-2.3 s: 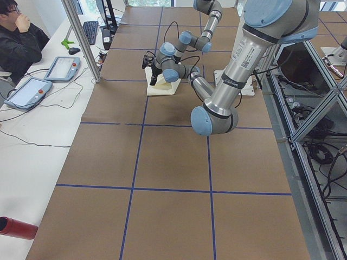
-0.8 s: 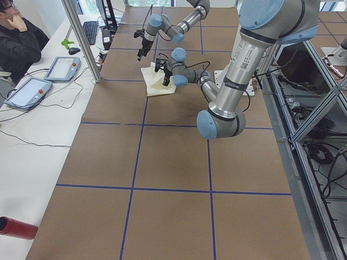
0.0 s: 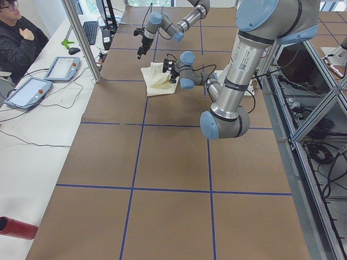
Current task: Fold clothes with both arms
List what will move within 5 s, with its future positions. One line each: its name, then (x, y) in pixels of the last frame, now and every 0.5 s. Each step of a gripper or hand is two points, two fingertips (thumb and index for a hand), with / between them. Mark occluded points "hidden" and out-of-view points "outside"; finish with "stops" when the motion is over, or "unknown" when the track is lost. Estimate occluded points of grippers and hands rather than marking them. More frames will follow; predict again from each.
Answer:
person's hand: (20, 30)/(23, 31) (26, 48)/(30, 48) (30, 61)/(34, 61) stops
robot's left gripper: (170, 82)/(171, 73) (172, 80)/(172, 79) (174, 84)/(174, 84) (176, 90)/(176, 90) (175, 88)/(176, 83) (170, 85)/(171, 73) (173, 85)/(173, 73) (175, 90)/(175, 79) (175, 94)/(175, 83) (171, 91)/(172, 80) (162, 92)/(165, 81)
robot's right gripper: (139, 59)/(144, 55) (139, 59)/(144, 55) (139, 59)/(144, 55) (139, 59)/(145, 55) (139, 59)/(145, 55) (139, 59)/(144, 55) (140, 58)/(145, 54) (141, 58)/(145, 54) (141, 58)/(146, 54) (142, 59)/(147, 54) (146, 48)/(148, 43)

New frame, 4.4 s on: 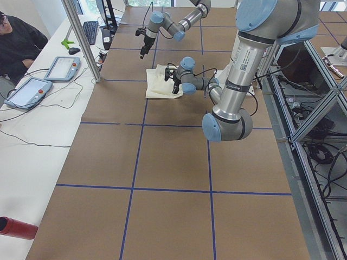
robot's left gripper: (173, 92)/(174, 81) (163, 92)/(166, 81) (157, 94)/(163, 84) (145, 113)/(155, 104) (148, 151)/(159, 138) (160, 174)/(167, 157) (170, 184)/(176, 166) (172, 187)/(177, 168) (176, 187)/(180, 168) stops
robot's right gripper: (142, 59)/(146, 54) (145, 53)/(148, 47) (153, 30)/(153, 25) (164, 9)/(162, 4) (179, 5)/outside (186, 5)/(184, 1) stops

